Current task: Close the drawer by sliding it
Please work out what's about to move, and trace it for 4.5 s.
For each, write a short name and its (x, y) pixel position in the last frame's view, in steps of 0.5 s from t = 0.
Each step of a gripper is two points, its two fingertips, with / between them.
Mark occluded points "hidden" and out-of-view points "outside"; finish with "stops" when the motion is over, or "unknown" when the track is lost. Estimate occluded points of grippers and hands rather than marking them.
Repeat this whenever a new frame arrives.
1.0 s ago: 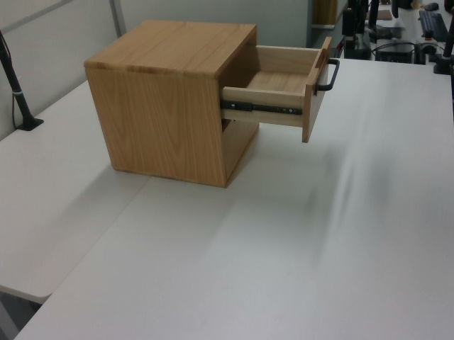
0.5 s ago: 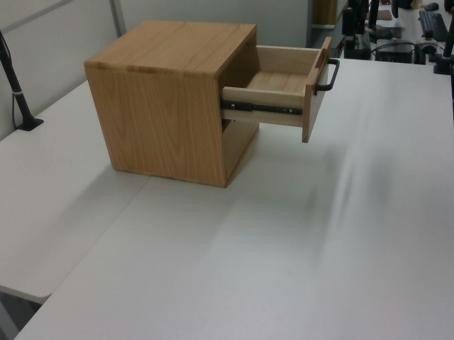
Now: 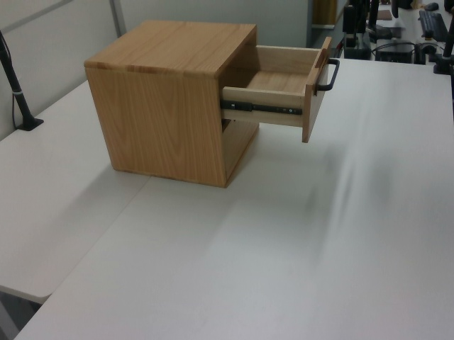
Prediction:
wooden drawer with black handle: (279, 88) (279, 88) (279, 88) (279, 88) (279, 88) (270, 87) (246, 85) (218, 83) (205, 81) (204, 81)
robot gripper: (350, 47)/(350, 41) (350, 47)/(350, 41) (352, 47)/(352, 42) (355, 52)/(354, 48) (357, 68)/(356, 64) (334, 82)/(334, 78) (302, 88)/(302, 84) (269, 86)/(270, 83) (252, 85)/(254, 81) (289, 70)/(291, 67)

